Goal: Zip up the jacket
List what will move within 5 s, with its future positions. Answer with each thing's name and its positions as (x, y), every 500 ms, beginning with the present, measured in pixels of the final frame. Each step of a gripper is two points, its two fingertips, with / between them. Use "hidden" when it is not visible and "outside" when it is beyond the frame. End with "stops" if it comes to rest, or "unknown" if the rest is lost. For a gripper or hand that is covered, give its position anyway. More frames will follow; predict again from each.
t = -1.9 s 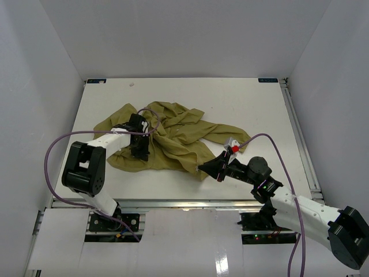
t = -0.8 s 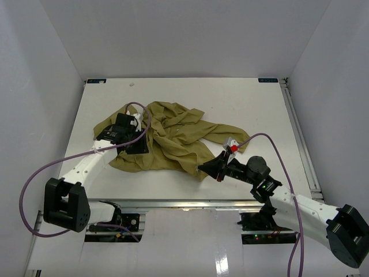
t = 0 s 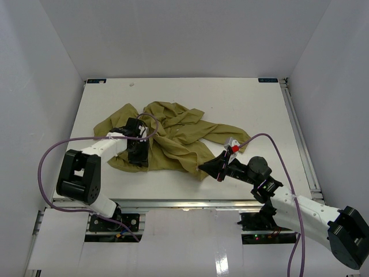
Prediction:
robot's left gripper: (141, 166)/(147, 166) (144, 167)/(150, 167) (148, 165)/(148, 165) (155, 143)/(155, 143) (164, 139)/(164, 139) (167, 140)/(167, 140) (170, 146)/(170, 146) (171, 148)/(171, 148) (172, 147)/(172, 147) stops
robot's right gripper: (199, 165)/(199, 165) (199, 165)/(199, 165) (199, 165)/(199, 165) (198, 167)/(198, 167) (193, 160)/(193, 160) (188, 155)/(188, 155) (184, 151)/(184, 151) (181, 151)/(181, 151) (178, 151)/(178, 151) stops

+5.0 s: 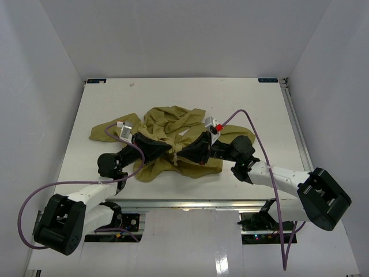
olive green jacket: (172, 143) (172, 144) (172, 146) (172, 147) (173, 147) (173, 148) stops

